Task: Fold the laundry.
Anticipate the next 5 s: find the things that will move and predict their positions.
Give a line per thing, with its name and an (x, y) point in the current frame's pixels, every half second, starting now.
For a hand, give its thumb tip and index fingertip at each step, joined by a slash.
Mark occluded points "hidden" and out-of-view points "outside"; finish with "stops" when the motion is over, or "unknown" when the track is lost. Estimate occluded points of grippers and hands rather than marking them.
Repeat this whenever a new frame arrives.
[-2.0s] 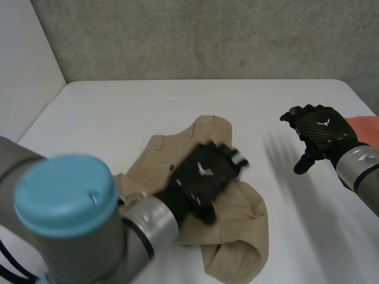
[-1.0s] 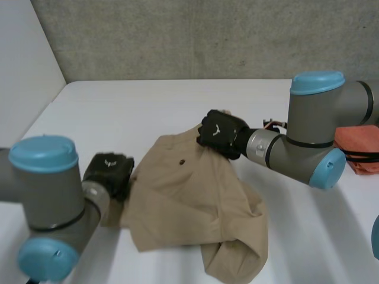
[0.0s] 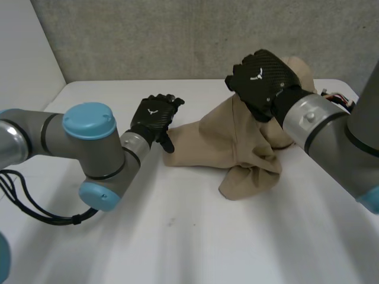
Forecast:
khaki shorts: (247, 136) (251, 178) (252, 186) (259, 177) (259, 175) (259, 177) (259, 172) (240, 91) (217, 110) (212, 158) (214, 143)
left robot hand: (171, 150)/(182, 102) (171, 160)/(184, 112) (160, 151)/(174, 109) (160, 162)/(174, 120) (168, 154)/(184, 109) (165, 156)/(179, 106) (167, 142)/(177, 111) (149, 86)/(154, 64) (142, 120)/(146, 97) (149, 165)/(154, 143) (138, 136)/(143, 116)
right robot hand: (252, 112)/(229, 83) (283, 165)/(245, 113) (265, 160)/(246, 118) (266, 145)/(259, 122) (262, 166)/(237, 143) (266, 168)/(242, 143) (269, 159)/(245, 134) (263, 99)/(237, 70) (259, 132)/(238, 92) (273, 181)/(259, 141) (292, 131)/(287, 118)

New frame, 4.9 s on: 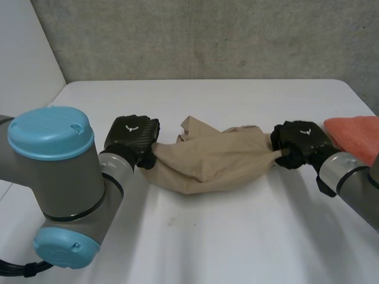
khaki shorts: (213, 159) (219, 80) (214, 101) (203, 114) (198, 151) (201, 205) (195, 210) stops
left robot hand: (150, 165)/(155, 144) (89, 19)/(96, 5) (118, 37)/(120, 18) (125, 103)/(129, 84) (127, 202)/(137, 181) (103, 273)/(136, 226) (146, 150)/(166, 111) (160, 162)/(177, 140) (160, 162)/(177, 140) (159, 162)/(176, 141) (155, 162)/(171, 141)
right robot hand: (279, 162)/(274, 147) (343, 11)/(339, 2) (291, 40)/(282, 18) (275, 99)/(262, 75) (274, 182)/(252, 158) (314, 267)/(270, 235) (303, 263)/(262, 230) (301, 265)/(262, 231) (300, 264)/(262, 230) stops

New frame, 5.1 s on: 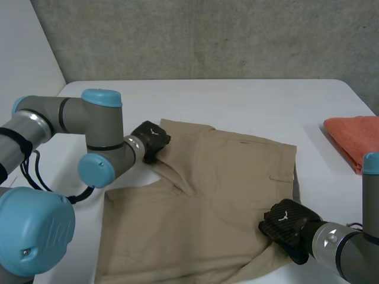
khaki shorts: (195, 210) (195, 210) (195, 210) (195, 210) (195, 209) (196, 205) (200, 195) (203, 189) (203, 189) (216, 195) (236, 177)
left robot hand: (151, 161)/(167, 141) (138, 163)/(157, 138) (158, 161)/(179, 130) (148, 160)/(165, 138) (133, 164)/(149, 140) (126, 186)/(140, 159) (119, 227)/(135, 185) (114, 253)/(132, 207) (114, 256)/(132, 222) (131, 202)/(148, 174) (175, 141)/(184, 117)
right robot hand: (300, 261)/(262, 227) (300, 263)/(261, 228) (300, 264)/(261, 230) (300, 263)/(261, 228) (300, 264)/(261, 229) (295, 252)/(262, 220) (285, 222)/(266, 195) (282, 208)/(270, 184) (288, 218)/(273, 194) (304, 222)/(288, 197) (316, 176)/(301, 147)

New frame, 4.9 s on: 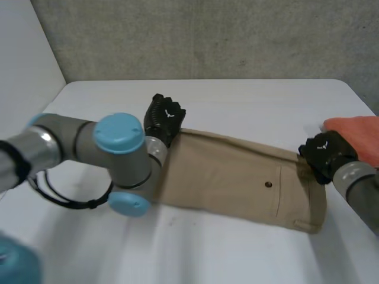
khaki shorts: (236, 178) (236, 174) (236, 174) (246, 177) (243, 175) (232, 188) (233, 192) stops
left robot hand: (174, 139)/(182, 118) (179, 147)/(191, 112) (166, 183)/(181, 128) (160, 189)/(176, 133) (151, 174)/(163, 114) (182, 155)/(194, 93) (199, 158)/(211, 93) (219, 187)/(228, 125) (205, 213)/(208, 164) (185, 193)/(192, 131) (169, 204)/(176, 140)
right robot hand: (317, 177)/(302, 153) (313, 171)/(298, 124) (309, 215)/(298, 182) (336, 199)/(329, 177) (222, 191)/(205, 169) (256, 170)/(245, 112) (269, 163)/(252, 104) (275, 173)/(255, 118) (265, 201)/(245, 155) (272, 211)/(245, 158) (276, 227)/(250, 176)

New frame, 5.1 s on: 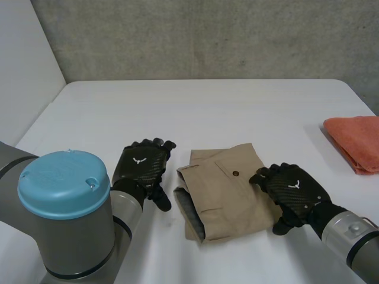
khaki shorts: (231, 195) (229, 193) (228, 191) (250, 180) (309, 154) (368, 128) stops
left robot hand: (166, 208)/(173, 145) (170, 209)/(178, 145) (173, 209)/(183, 145) (185, 200)/(199, 133) (211, 178)/(233, 103) (236, 155)/(266, 72) (252, 158)/(285, 75) (244, 161)/(274, 82) (221, 165)/(245, 92) (181, 162)/(194, 93) (144, 156)/(147, 91)
right robot hand: (277, 231)/(251, 180) (272, 220)/(251, 180) (268, 210)/(251, 179) (266, 204)/(250, 178) outside outside outside outside (261, 133)/(249, 77) (254, 137)/(245, 77) (258, 137)/(253, 75)

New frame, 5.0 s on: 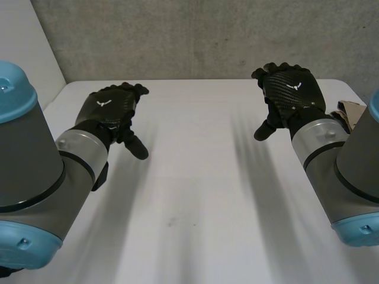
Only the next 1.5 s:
khaki shorts: (370, 127) (370, 127) (361, 115) (361, 115)
left robot hand: (144, 156)/(147, 91) (133, 145)/(136, 82) (138, 138)/(141, 74) (143, 131)/(146, 64)
right robot hand: (258, 137)/(253, 75) (258, 134)/(255, 72) (254, 131)/(249, 66) (249, 133)/(240, 68)

